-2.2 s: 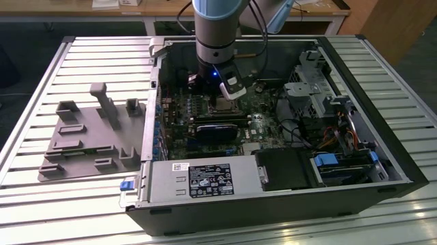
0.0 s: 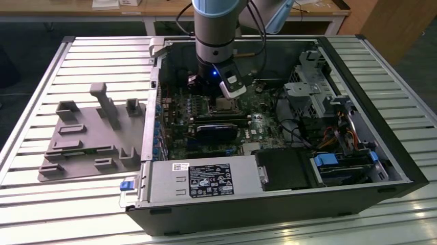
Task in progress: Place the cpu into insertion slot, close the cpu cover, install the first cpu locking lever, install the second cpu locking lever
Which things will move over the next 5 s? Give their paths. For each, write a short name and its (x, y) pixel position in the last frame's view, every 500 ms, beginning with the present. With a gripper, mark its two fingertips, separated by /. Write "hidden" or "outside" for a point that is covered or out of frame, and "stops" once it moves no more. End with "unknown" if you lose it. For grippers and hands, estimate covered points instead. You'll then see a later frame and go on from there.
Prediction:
gripper: (213, 105)/(213, 105) (213, 105)/(213, 105) (213, 105)/(213, 105) (214, 105)/(214, 105) (214, 103)/(214, 103) (214, 102)/(214, 102) (216, 102)/(216, 102) (220, 102)/(220, 102) (223, 102)/(223, 102) stops

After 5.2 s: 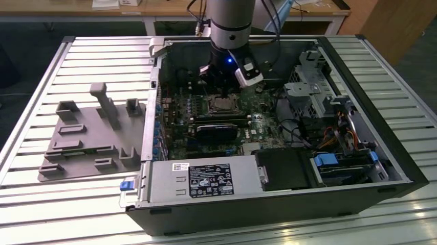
gripper: (224, 98)/(224, 98) (224, 96)/(224, 96) (225, 94)/(224, 94) (225, 94)/(224, 94) (225, 94)/(224, 94) (224, 94)/(224, 94) (221, 94)/(221, 94) (216, 94)/(216, 94) (212, 95)/(212, 95) (208, 95)/(208, 95) (204, 95)/(204, 95)

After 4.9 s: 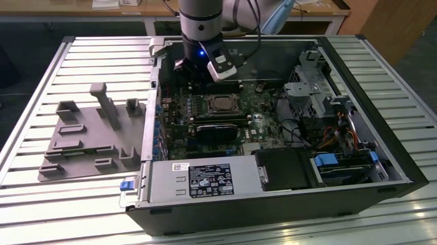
second metal cpu locking lever: (205, 89) (205, 89) (205, 89) (205, 89) (205, 89) (205, 89) (205, 89) (206, 89) (210, 90) (214, 90) (218, 90)
gripper: (205, 95)/(205, 95) (201, 95)/(201, 95) (199, 94)/(199, 94) (197, 91)/(197, 91) (196, 89)/(196, 89) (196, 86)/(196, 86) (196, 86)/(196, 86) (199, 85)/(199, 85) (205, 85)/(204, 85) (211, 85)/(211, 85) (214, 85)/(214, 85)

